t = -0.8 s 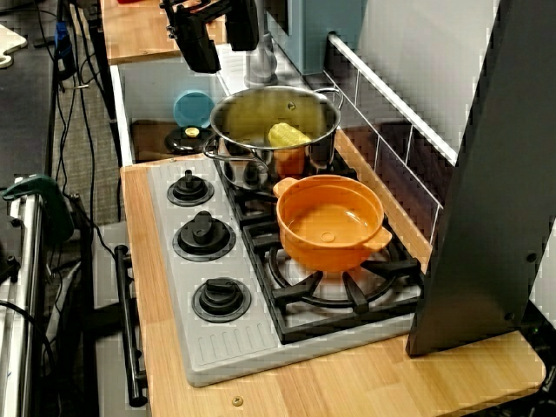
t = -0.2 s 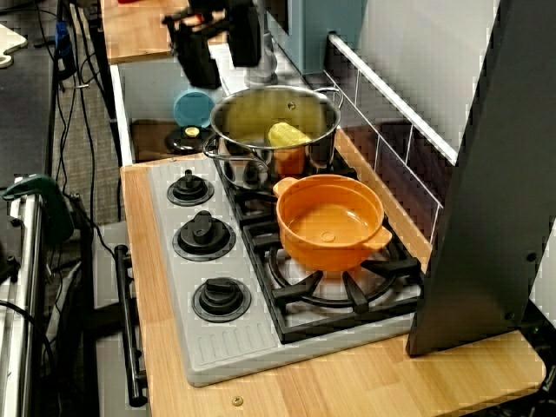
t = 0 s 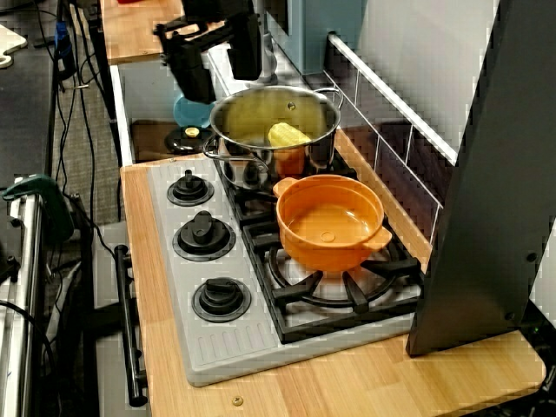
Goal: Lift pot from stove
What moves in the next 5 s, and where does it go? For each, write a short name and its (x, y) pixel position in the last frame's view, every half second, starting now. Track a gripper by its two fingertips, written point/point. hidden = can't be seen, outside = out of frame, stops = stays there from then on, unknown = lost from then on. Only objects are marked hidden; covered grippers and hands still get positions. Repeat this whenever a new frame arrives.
orange pot: (331, 222) (331, 222) (331, 222) (331, 222) (331, 222) (331, 222) (331, 222) (314, 218) (297, 214) (287, 203) (281, 185)
black robot gripper: (202, 101)/(248, 78) (180, 153)/(233, 126) (191, 189)/(247, 159) (240, 200)/(294, 170) (249, 216)/(298, 184) (258, 232)/(302, 198) (268, 248)/(307, 213) (261, 249)/(289, 222) (255, 250)/(272, 231) (247, 238)/(260, 222) (238, 217)/(253, 200)

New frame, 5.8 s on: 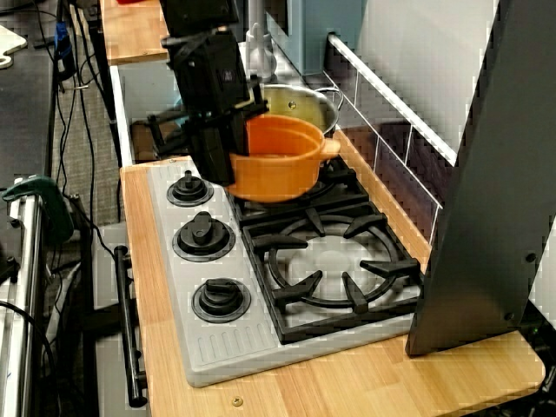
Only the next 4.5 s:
orange pot: (273, 158) (271, 132) (264, 107) (252, 90) (243, 80) (243, 77) (243, 75) (245, 70) stops
black robot gripper: (223, 183)/(241, 165) (220, 157)/(238, 138) (211, 130)/(229, 111) (197, 113)/(215, 93) (188, 104)/(206, 84) (188, 102)/(206, 82) (189, 101)/(208, 81) (192, 95)/(210, 75) stops

